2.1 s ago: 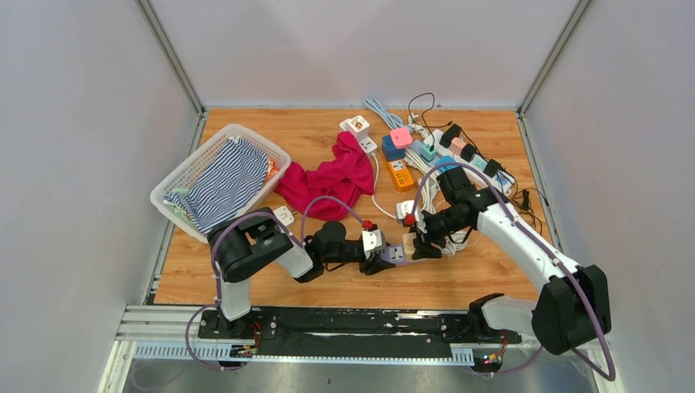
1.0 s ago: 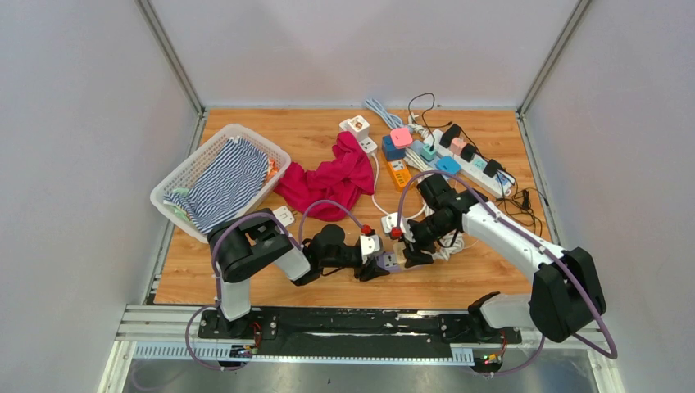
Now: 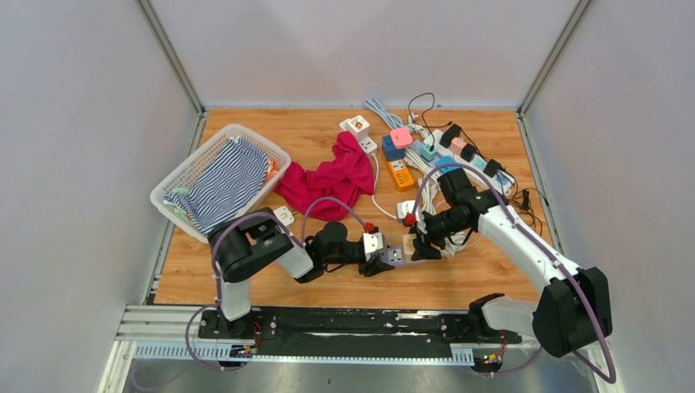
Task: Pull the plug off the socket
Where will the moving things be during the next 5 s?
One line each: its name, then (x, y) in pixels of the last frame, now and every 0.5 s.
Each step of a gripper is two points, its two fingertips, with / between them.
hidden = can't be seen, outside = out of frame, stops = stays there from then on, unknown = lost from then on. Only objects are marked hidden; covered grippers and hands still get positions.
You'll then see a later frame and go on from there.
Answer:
beige cube plug adapter: (412, 245) (402, 253) (411, 245) (409, 245) (406, 245) (404, 252) (404, 254) (403, 256) (401, 257) (396, 259) (365, 248)
robot's left gripper: (393, 253)/(395, 269) (391, 258)/(392, 273) (388, 257)/(390, 272) (380, 240)/(388, 270) (368, 240)/(381, 275) (378, 244)/(389, 280) (397, 248)/(406, 280) (397, 249)/(405, 273) (399, 253)/(404, 269) (390, 255)/(397, 274) (361, 245)/(372, 263)
robot's right gripper: (411, 258)/(408, 238) (404, 267)/(398, 248) (411, 259)/(406, 239) (409, 257)/(406, 237) (404, 258)/(400, 240) (402, 263)/(396, 247) (401, 265)/(395, 249) (399, 264)/(393, 250) (399, 265)/(393, 252) (401, 269)/(391, 249) (406, 263)/(398, 239)

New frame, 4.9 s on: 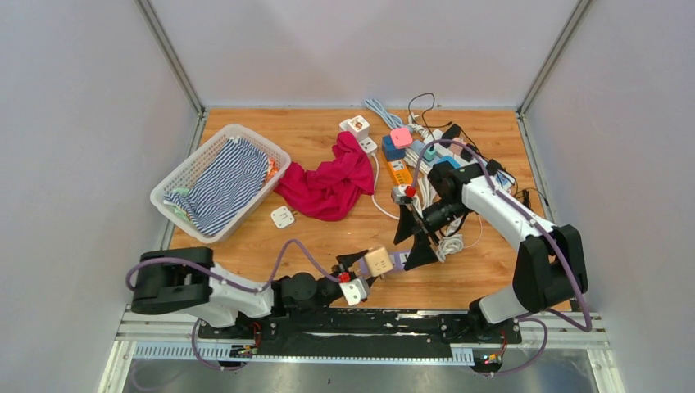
purple power strip: (389, 262) (389, 262) (389, 262) (389, 262) (389, 262) (389, 262) (389, 262) (389, 264) (389, 267) (379, 261) (358, 241)
beige cube plug adapter: (378, 262) (330, 223) (302, 226) hidden hidden hidden (298, 230) stops
robot's left gripper: (371, 254)/(379, 273) (314, 218)/(330, 226) (288, 228)/(306, 227) (275, 226)/(306, 220) (311, 222)/(336, 235) (356, 223)/(370, 249) (393, 246)/(397, 278) (398, 249)/(400, 275) (401, 257)/(403, 274) (390, 251)/(393, 269) (368, 232)/(376, 249)
robot's right gripper: (404, 267)/(394, 244) (407, 260)/(402, 233) (408, 258)/(405, 232) (409, 257)/(407, 231) (414, 269)/(408, 237) (417, 263)/(411, 231) (431, 240)/(439, 212) (432, 240)/(442, 212) (432, 240)/(442, 213) (433, 238)/(444, 210) (438, 233)/(451, 206)

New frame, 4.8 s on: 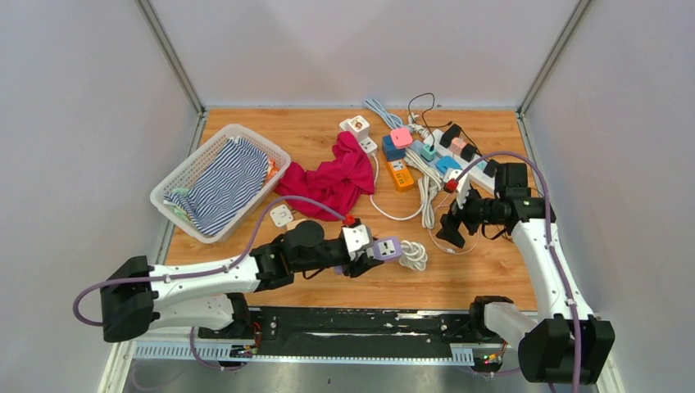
purple power strip: (369, 255) (341, 219) (329, 178) (317, 138) hidden hidden (301, 156) stops
robot's left gripper: (379, 243)/(384, 260) (346, 204)/(358, 216) (315, 126)/(330, 127) (311, 119)/(326, 117) (296, 123)/(310, 120) (289, 129)/(302, 125) (291, 134)/(316, 130) (313, 125)/(339, 127) (362, 161)/(381, 174) (308, 185)/(333, 202) (302, 202)/(328, 215)
robot's right gripper: (437, 235)/(449, 208) (438, 232)/(451, 205) (438, 232)/(451, 205) (437, 233)/(451, 206) (437, 235)/(450, 210) (438, 235)/(452, 210) (438, 236)/(451, 211) (435, 235)/(447, 209) (428, 223)/(439, 198) (402, 200)/(416, 178) (394, 185)/(412, 173)

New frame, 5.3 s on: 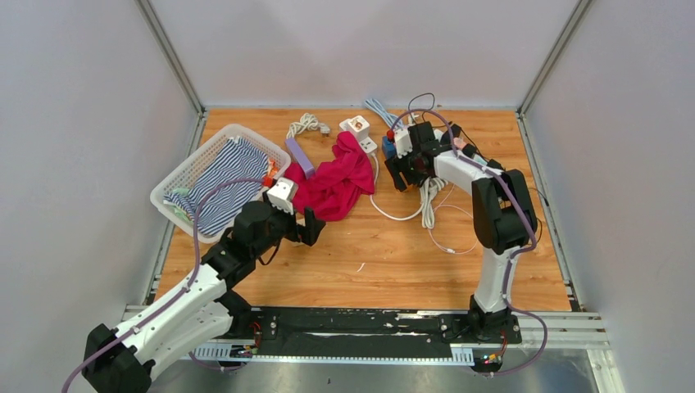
orange power strip: (397, 169) (394, 169) (394, 181) (399, 203) (405, 234) (412, 253) (419, 280) stops
dark blue cube adapter: (393, 147) (386, 148) (381, 165) (383, 192) (391, 227) (396, 248) (404, 267) stops
pink square plug: hidden (390, 136) (381, 150) (378, 177) (381, 213) (386, 236) (405, 248) (406, 253) stops
robot's left gripper: (298, 209)/(325, 221) (297, 208)/(324, 219) (296, 206)/(323, 218) (295, 209)/(322, 220) (304, 209)/(329, 224) (318, 214)/(339, 231) (342, 230)/(358, 252) (358, 247)/(370, 275) (371, 249)/(378, 284) (385, 255)/(388, 289) (385, 255)/(388, 289)
robot's right gripper: (395, 187)/(412, 176) (398, 187)/(410, 179) (399, 171)/(410, 161) (408, 195)/(418, 183) (413, 226)/(419, 212) (431, 260)/(431, 242) (443, 288)/(440, 275) (446, 287)/(443, 260) (426, 263)/(425, 231) (411, 256)/(412, 237) (412, 263)/(410, 245)

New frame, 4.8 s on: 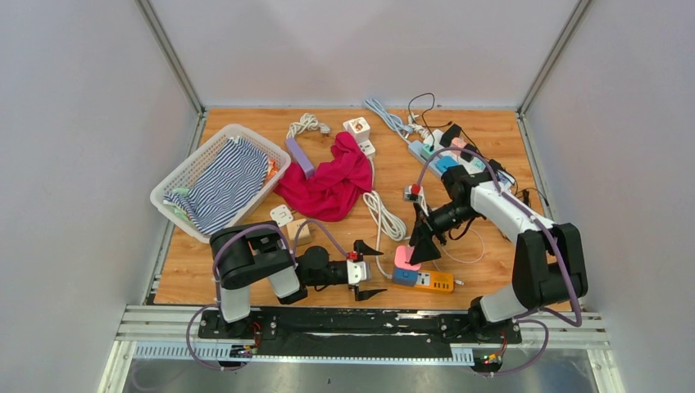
robot's left gripper: (385, 255)/(388, 289) (385, 256)/(389, 289) (399, 256)/(401, 290) (402, 259)/(404, 287) (401, 261)/(404, 286) (404, 259)/(408, 282) (406, 253)/(411, 283) (408, 259)/(411, 279) stops
robot's right gripper: (410, 262)/(409, 245) (415, 265)/(412, 247) (412, 261)/(413, 242) (411, 267)/(409, 251) (412, 266)/(410, 254) stops

